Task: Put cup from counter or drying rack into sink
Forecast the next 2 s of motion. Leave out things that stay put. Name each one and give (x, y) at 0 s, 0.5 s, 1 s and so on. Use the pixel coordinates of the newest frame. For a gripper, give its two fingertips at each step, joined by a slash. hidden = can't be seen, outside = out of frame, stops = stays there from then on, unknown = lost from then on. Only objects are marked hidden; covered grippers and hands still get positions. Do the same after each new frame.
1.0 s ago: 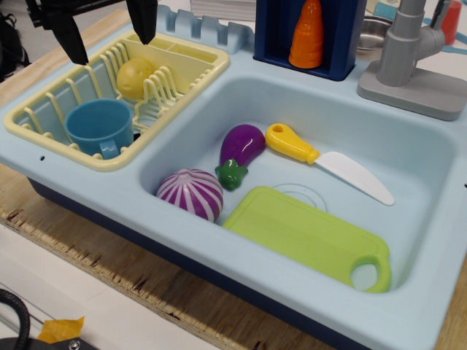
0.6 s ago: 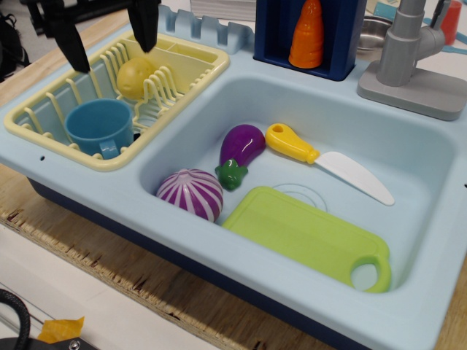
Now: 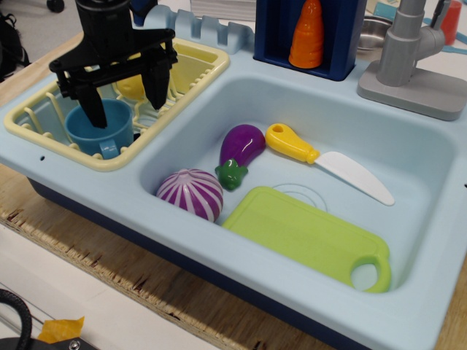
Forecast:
blue plastic cup: (100, 131) (102, 129) (112, 92) (165, 96) (249, 158)
black robot gripper: (101, 128)/(158, 108) (120, 131)/(152, 125) (135, 89)/(156, 91) (192, 94)/(213, 96) (277, 158)/(298, 157)

